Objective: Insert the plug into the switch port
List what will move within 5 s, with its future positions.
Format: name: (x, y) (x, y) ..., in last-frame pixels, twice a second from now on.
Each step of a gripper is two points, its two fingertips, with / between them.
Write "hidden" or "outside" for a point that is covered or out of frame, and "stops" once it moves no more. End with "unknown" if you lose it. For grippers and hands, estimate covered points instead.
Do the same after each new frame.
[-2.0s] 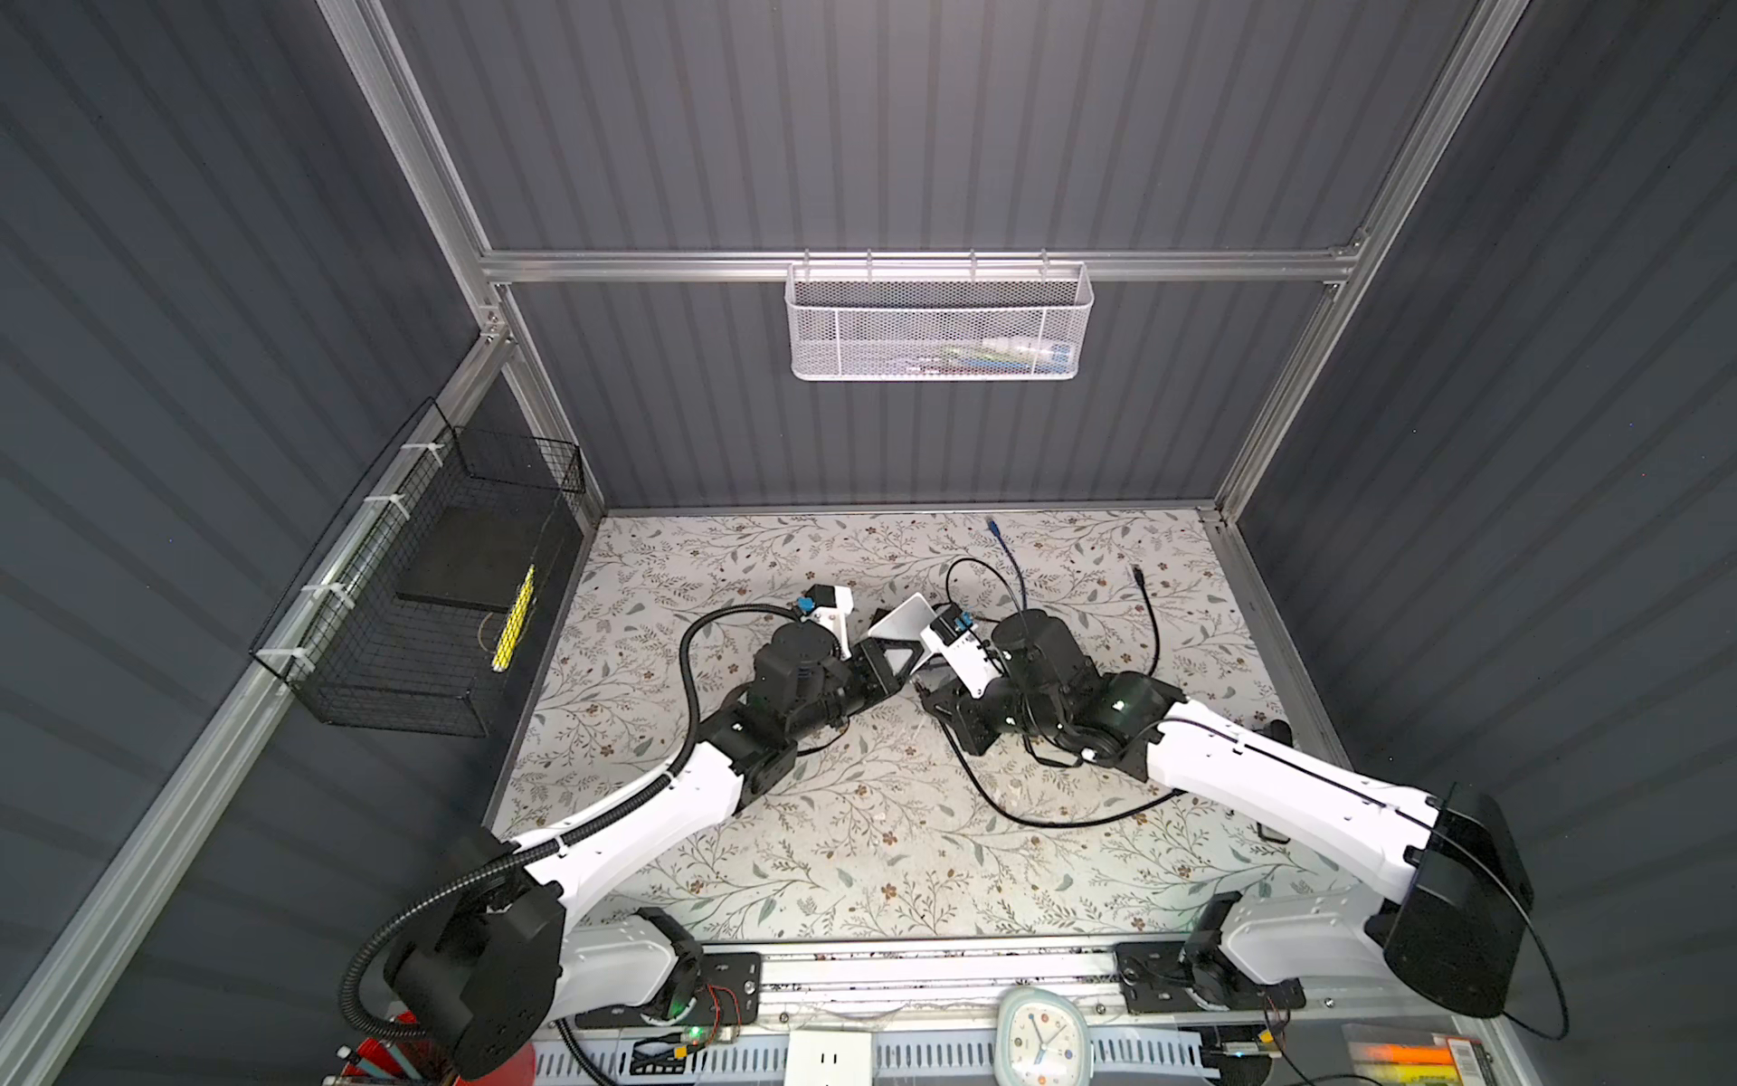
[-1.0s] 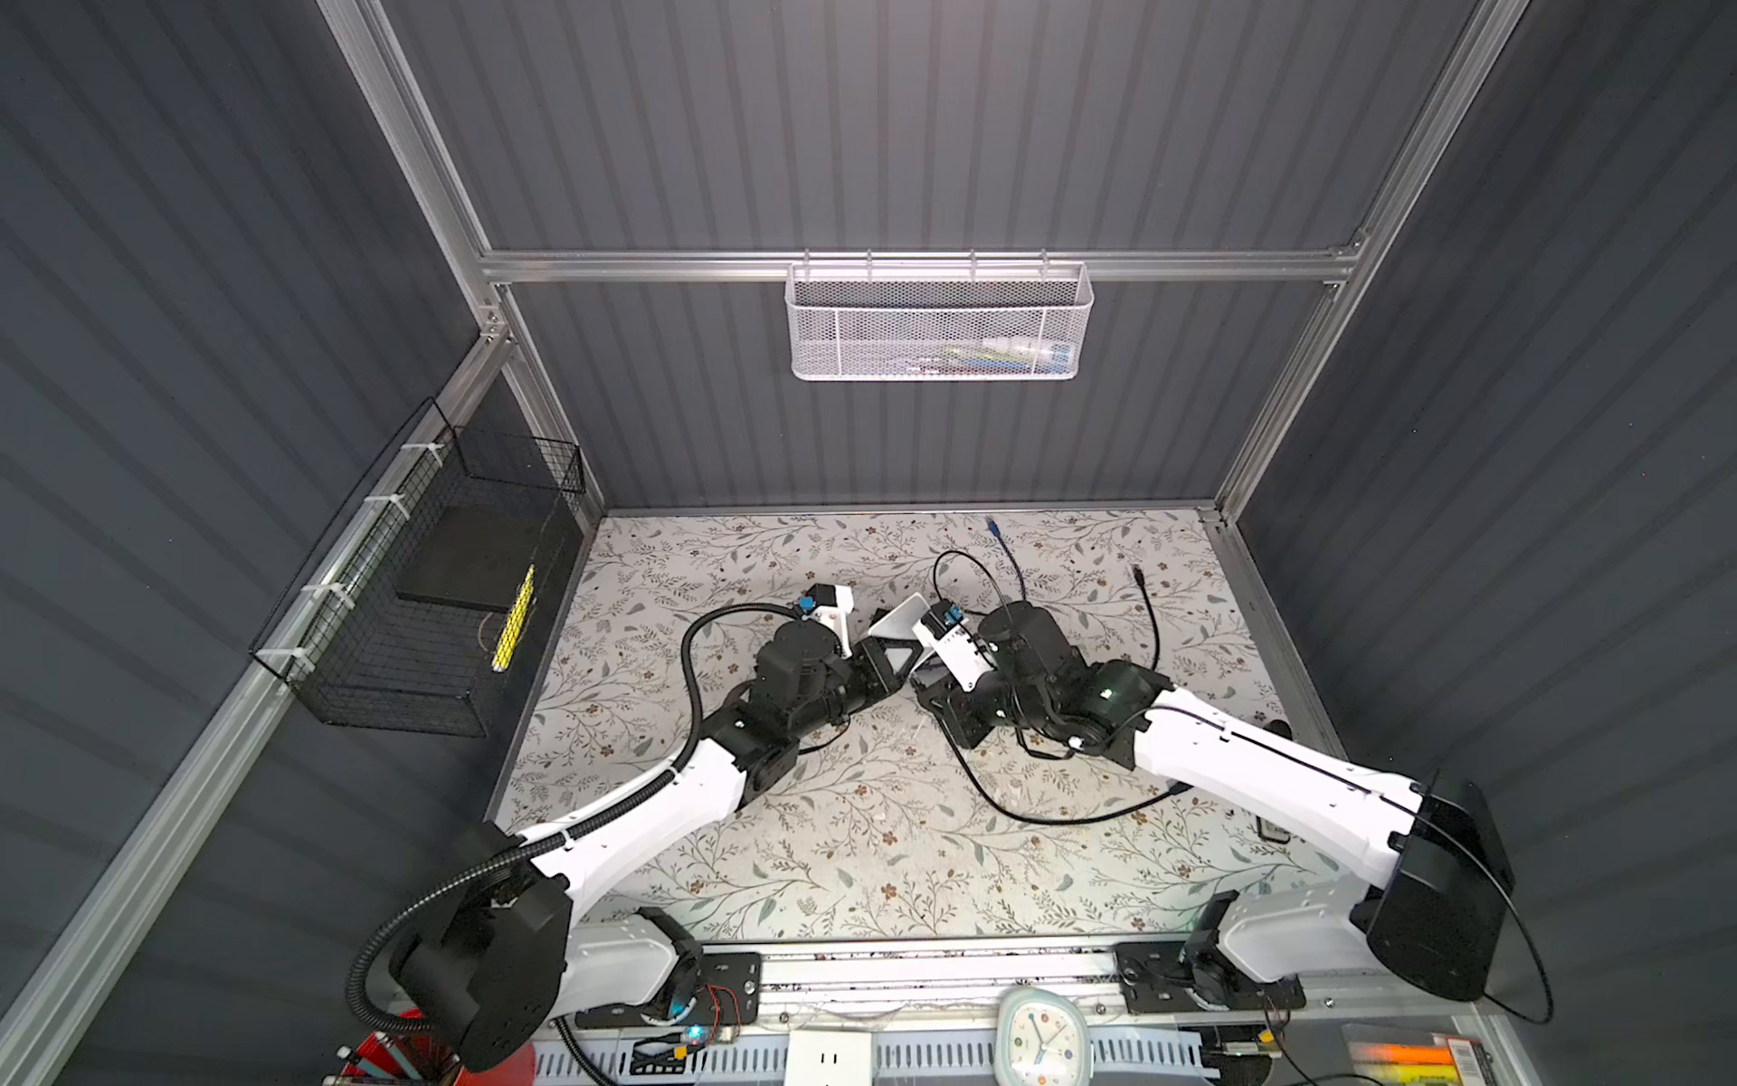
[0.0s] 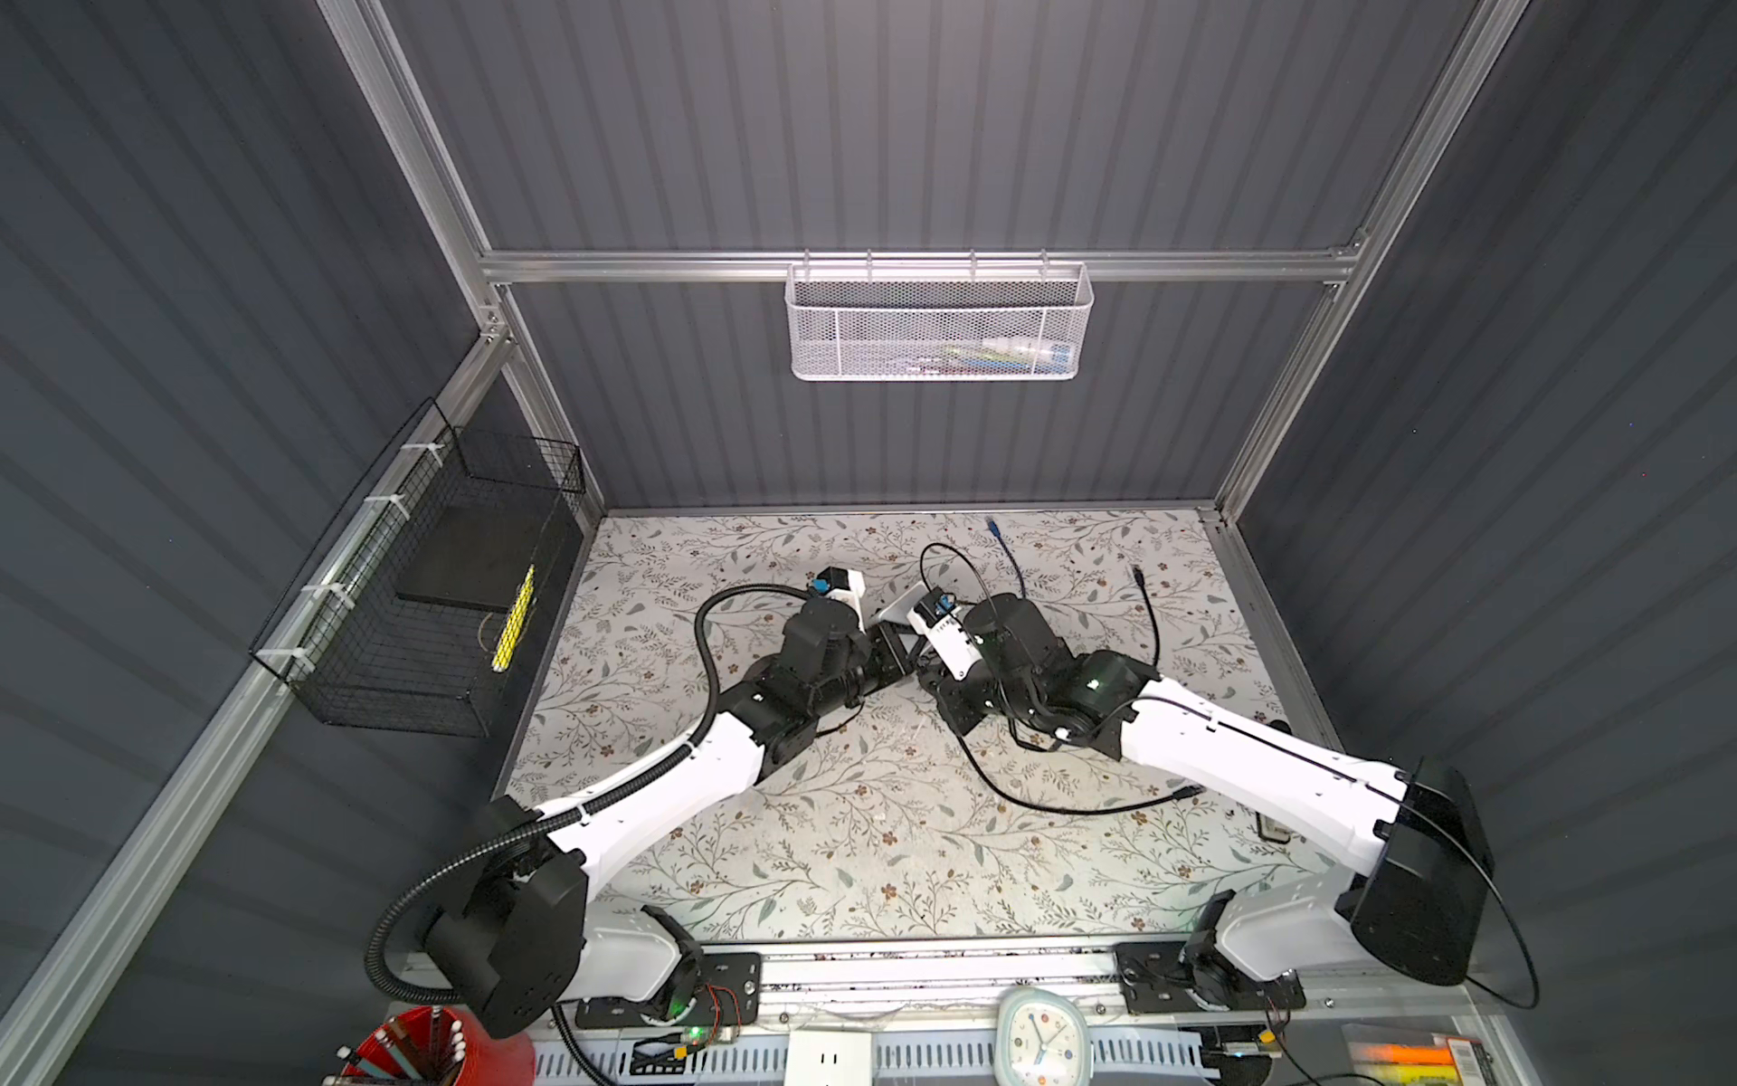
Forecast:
white network switch: (907, 619) (907, 613) (907, 606) (905, 607) (898, 614) (892, 623) (889, 631) (878, 629) (861, 622) (868, 656) (863, 664)
black ethernet cable: (1037, 806) (1036, 800) (1034, 794) (1028, 783) (1023, 779) (1018, 781) (1014, 786) (1006, 786) (983, 785) (967, 824) (957, 843)
robot's left gripper: (917, 643)/(927, 638) (917, 637)/(928, 632) (919, 633)/(928, 626) (913, 623)/(923, 617) (909, 635)/(919, 629) (904, 638)/(915, 631) (907, 657)/(918, 652) (907, 660)/(919, 655) (874, 631)/(885, 625) (875, 685)/(887, 679) (863, 681)/(875, 677)
robot's right gripper: (923, 680)/(928, 675) (920, 672)/(926, 668) (921, 667)/(926, 662) (913, 656)/(918, 651) (909, 664)/(914, 659) (904, 666)/(909, 660) (907, 685)/(912, 680) (907, 691)/(911, 685) (878, 664)/(883, 658) (900, 648)/(919, 626) (985, 675)/(1008, 662)

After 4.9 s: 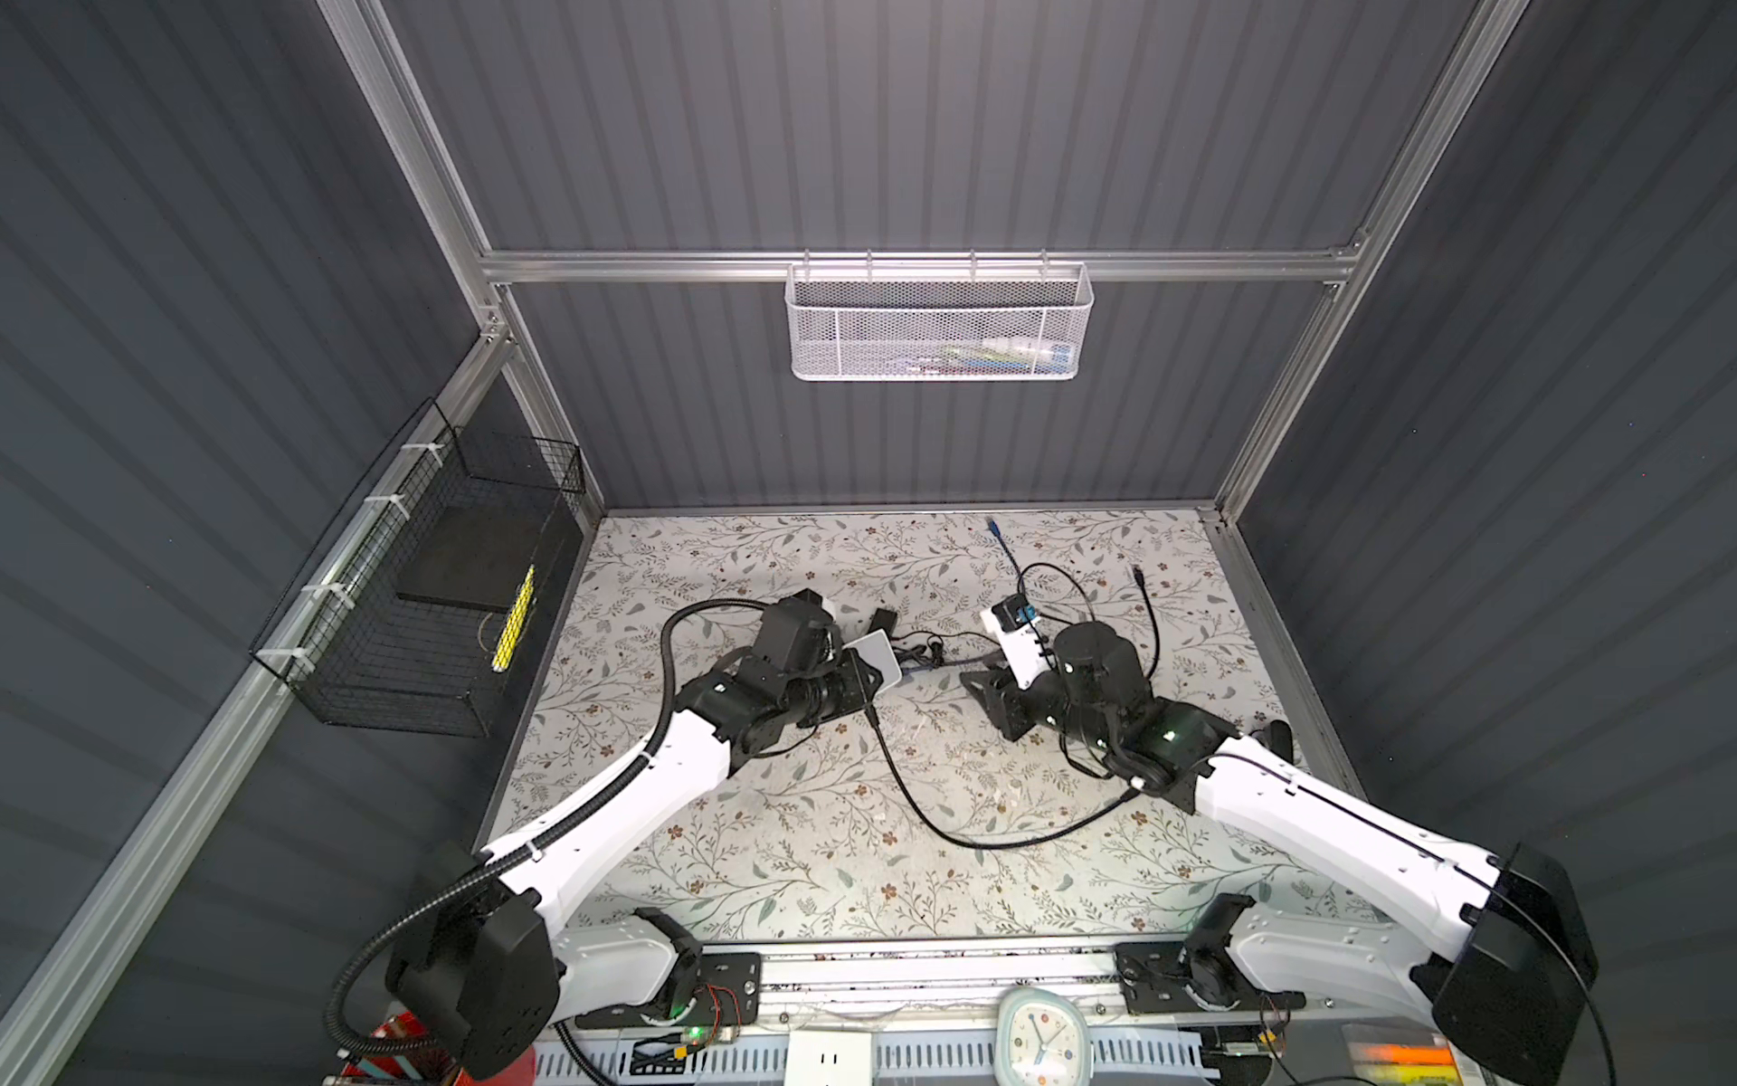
robot's right gripper: (961, 678)/(984, 662) (975, 704)/(998, 692) (974, 691)/(999, 679) (975, 699)/(1000, 689) (977, 710)/(1001, 701) (963, 724)/(988, 714) (969, 738)/(997, 723) stops

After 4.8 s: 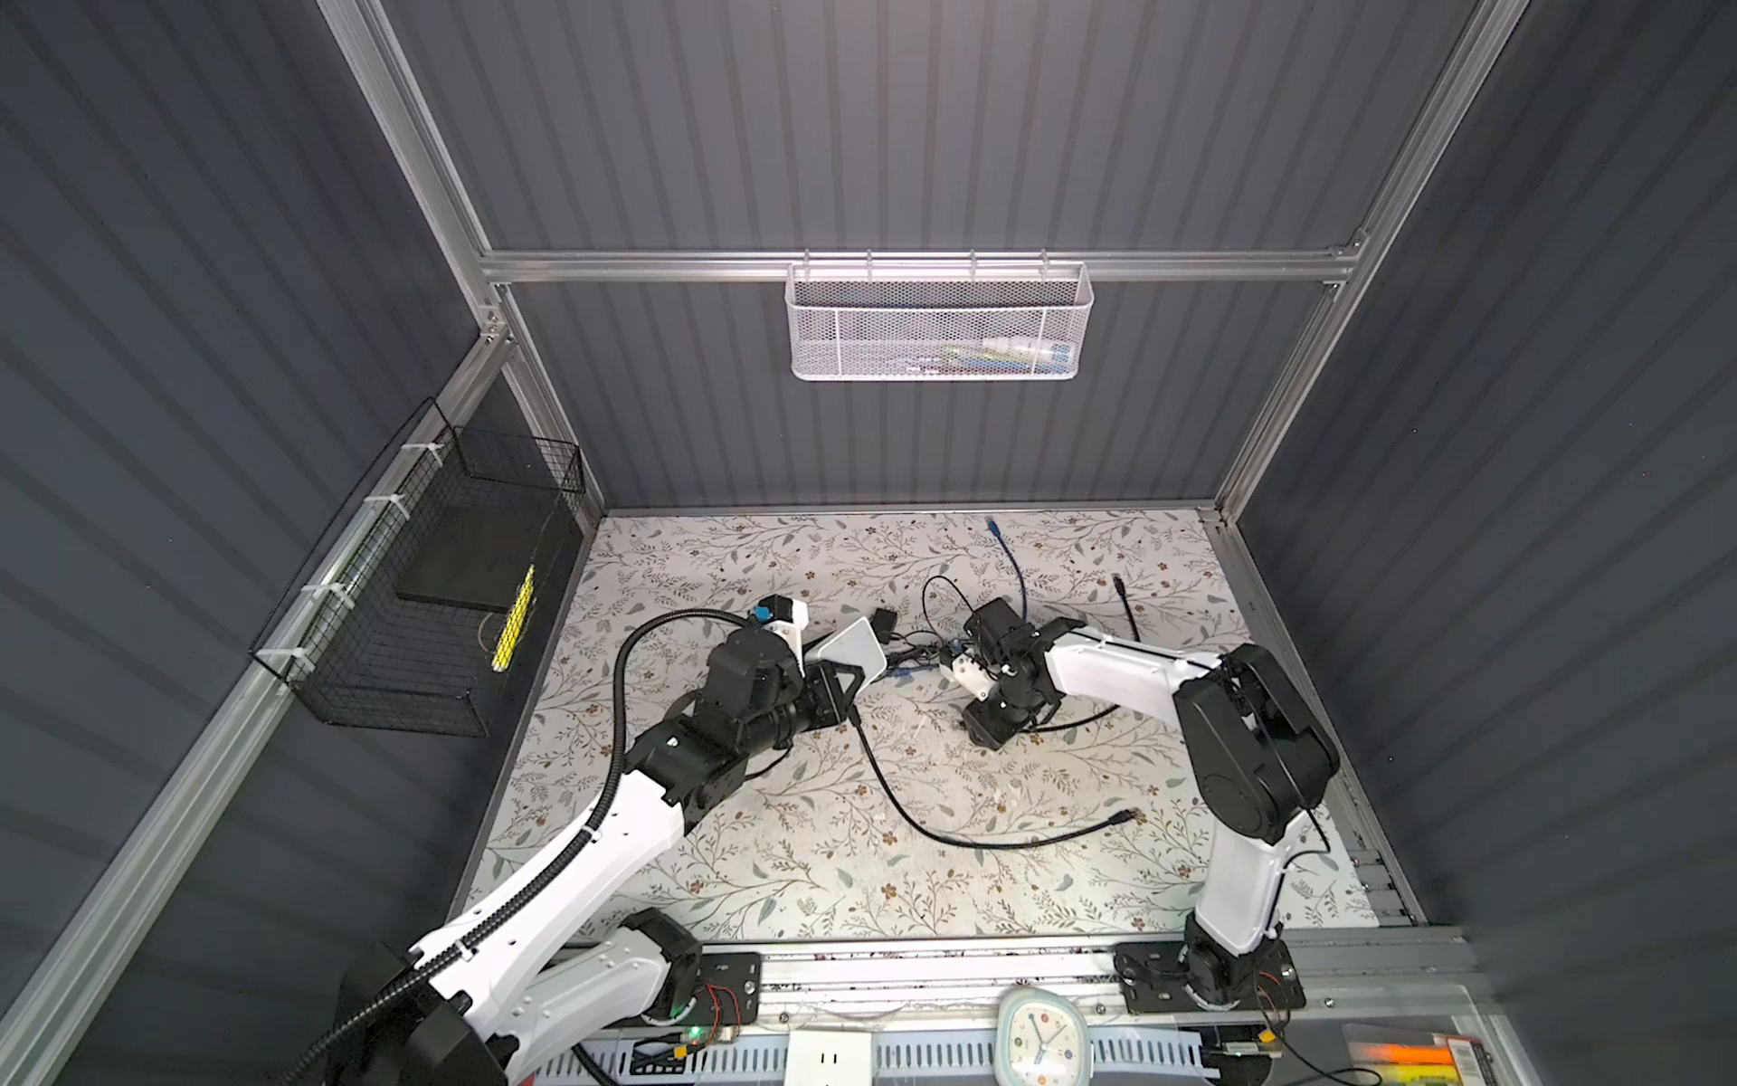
white network switch: (850, 654) (850, 654) (851, 654) (851, 654) (857, 652) (884, 638) (910, 624) (931, 614) stops
black ethernet cable: (950, 842) (950, 842) (951, 842) (952, 842) (957, 839) (981, 829) (1004, 818) (1023, 809) stops
black ethernet cable: (1118, 703) (1118, 703) (1110, 731) (1101, 759) (1092, 783) (1082, 791) (1072, 798) (1063, 803) stops
robot's left gripper: (847, 676)/(859, 673) (847, 675)/(859, 672) (846, 680)/(858, 677) (845, 690)/(857, 687) (853, 671)/(864, 668) (891, 651)/(901, 650) (925, 635)/(933, 634) (934, 633)/(941, 632) stops
robot's right gripper: (974, 744)/(994, 726) (971, 741)/(988, 725) (973, 738)/(982, 730) (968, 741)/(971, 738) (931, 696)/(934, 694) (943, 698)/(945, 697) (965, 696)/(967, 695) (972, 681)/(974, 680) stops

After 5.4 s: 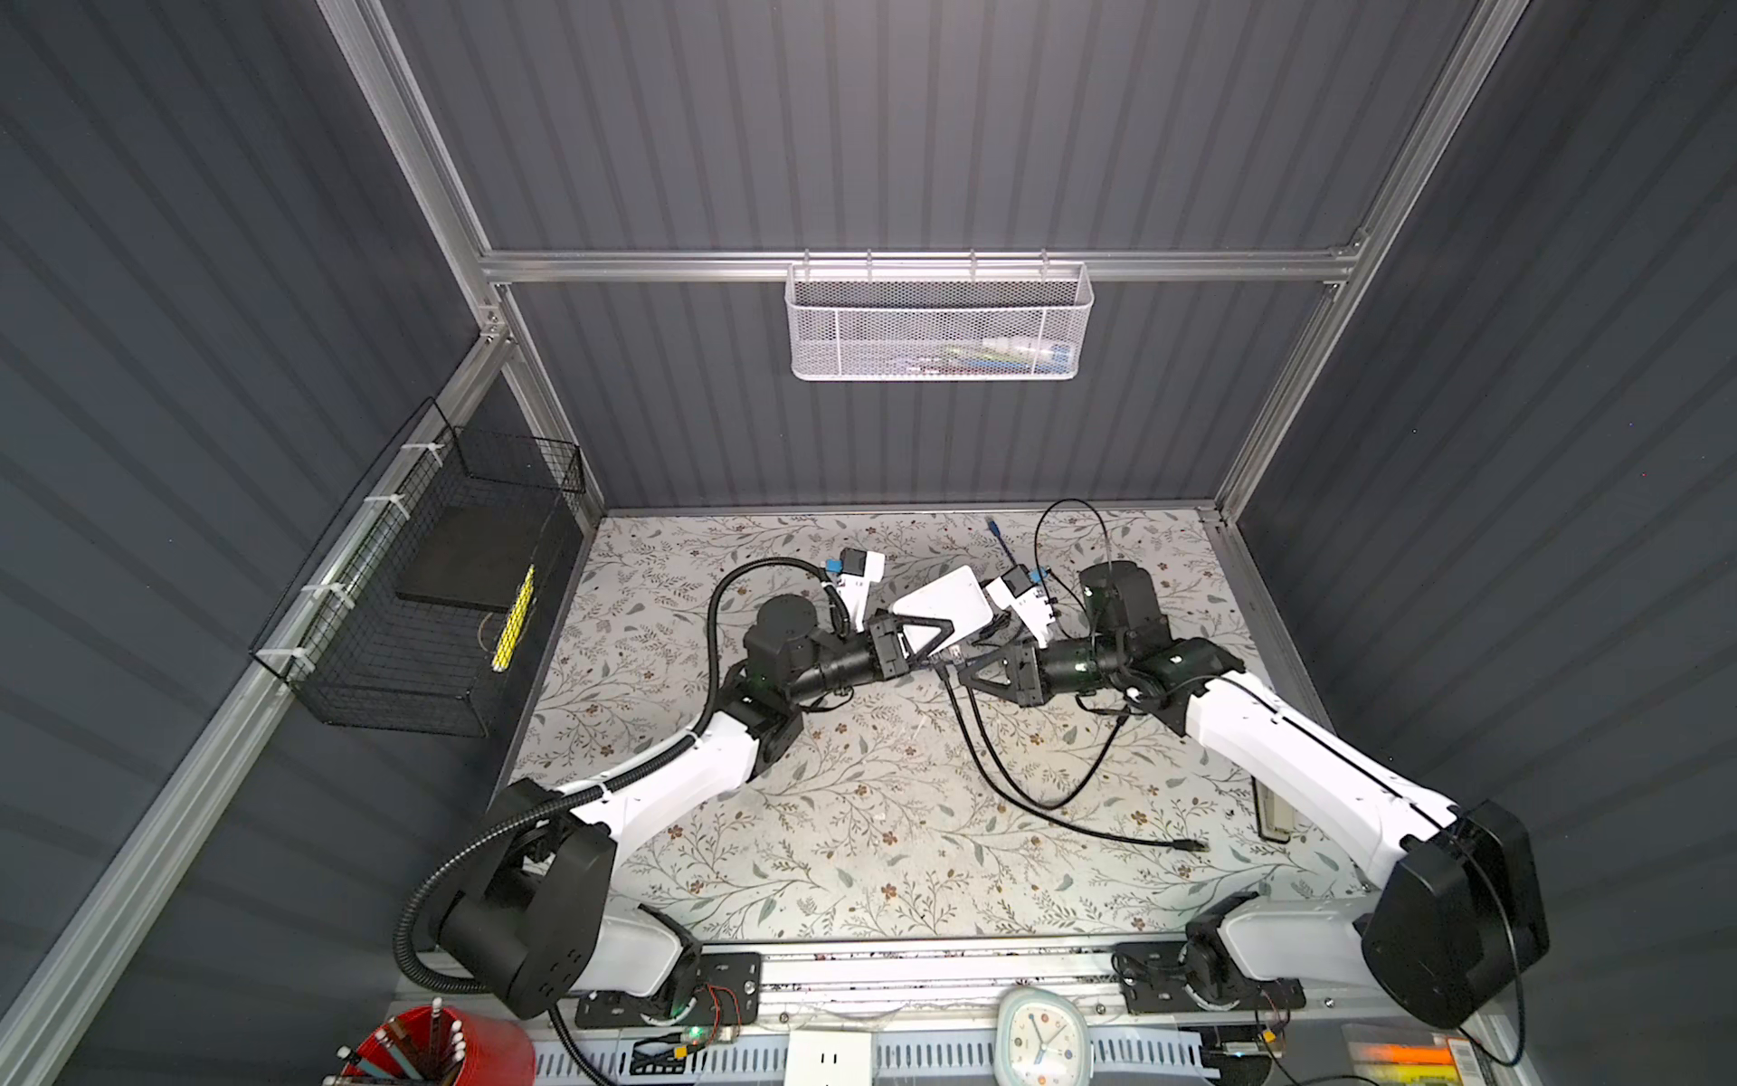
white network switch: (942, 608) (942, 605) (942, 602) (942, 599) (943, 597) (944, 596) (946, 593) (955, 592) stops
robot's left gripper: (946, 628)/(952, 627) (946, 625)/(952, 624) (946, 623)/(952, 622) (949, 620)/(954, 620) (944, 628)/(950, 628) (953, 619)/(957, 618) (952, 617)/(957, 616) (963, 616)/(968, 616) (982, 620)/(987, 620) stops
robot's right gripper: (961, 679)/(963, 678) (961, 670)/(963, 669) (964, 666)/(965, 665) (962, 666)/(964, 665) (965, 669)/(966, 669) (971, 659)/(972, 659) (974, 653)/(974, 652) (977, 647)/(978, 647) (999, 647)/(1000, 647) stops

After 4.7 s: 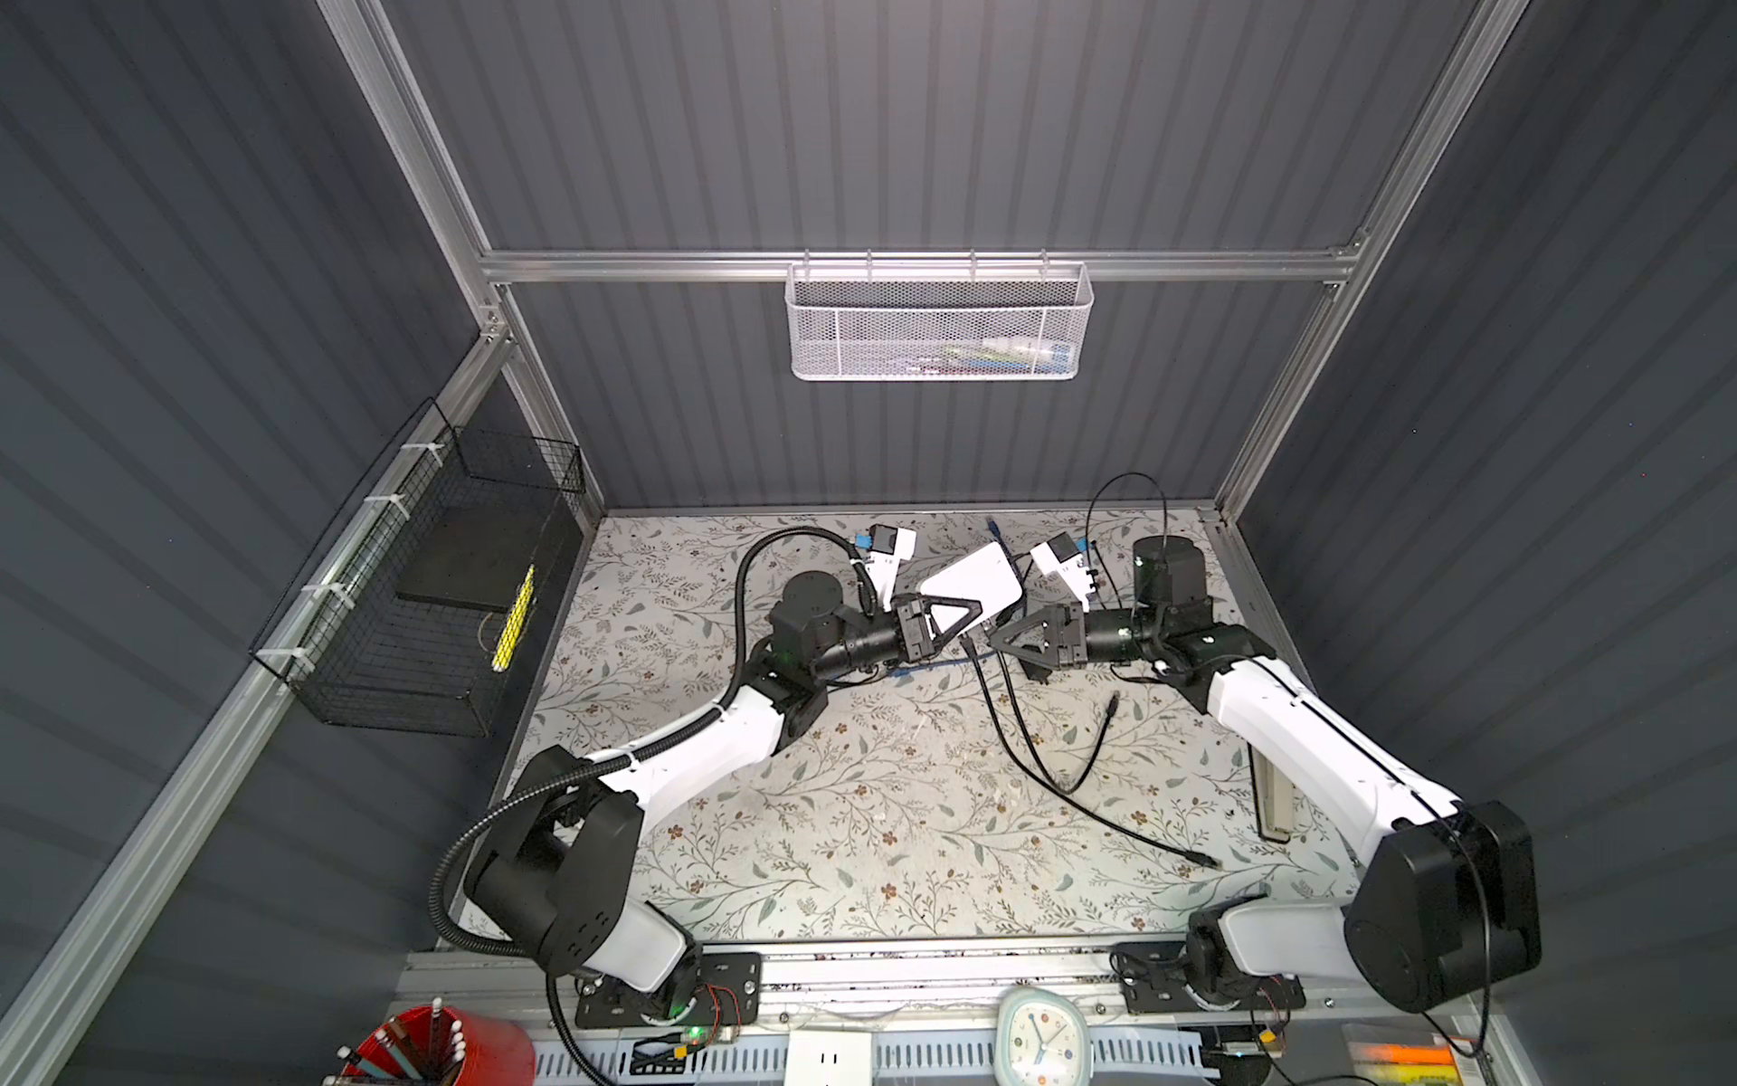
white network switch: (972, 586) (966, 592) (961, 591) (946, 617) (962, 637) (1026, 600) (1061, 508) (1036, 499) (1020, 531) (1007, 596) (988, 611)
black ethernet cable: (1053, 790) (1050, 790) (1052, 790) (1045, 817) (1059, 846) (1113, 828) (1129, 741) (1122, 694) (1125, 698) (1125, 753) (1110, 763)
black ethernet cable: (1050, 776) (1053, 776) (1056, 772) (1061, 784) (1084, 795) (1143, 766) (1159, 695) (1111, 659) (1107, 666) (1134, 716) (1121, 728)
robot's left gripper: (977, 615)/(984, 615) (976, 622)/(982, 623) (975, 621)/(981, 622) (941, 660)/(949, 657) (941, 654)/(950, 649) (1023, 617)/(1032, 612) (1057, 527)/(1066, 521) (1012, 475)/(1020, 468) (1028, 575)/(1037, 568) (1013, 600)/(1022, 593) (981, 639)/(990, 631)
robot's right gripper: (991, 638)/(992, 639) (990, 642)/(991, 642) (990, 638)/(990, 638) (989, 623)/(991, 621) (1020, 645)/(1032, 643) (1114, 617)/(1135, 629) (1121, 599)/(1143, 612) (1098, 596)/(1119, 606) (1090, 640)/(1115, 650) (1083, 677)/(1106, 688) (1050, 561)/(1074, 571)

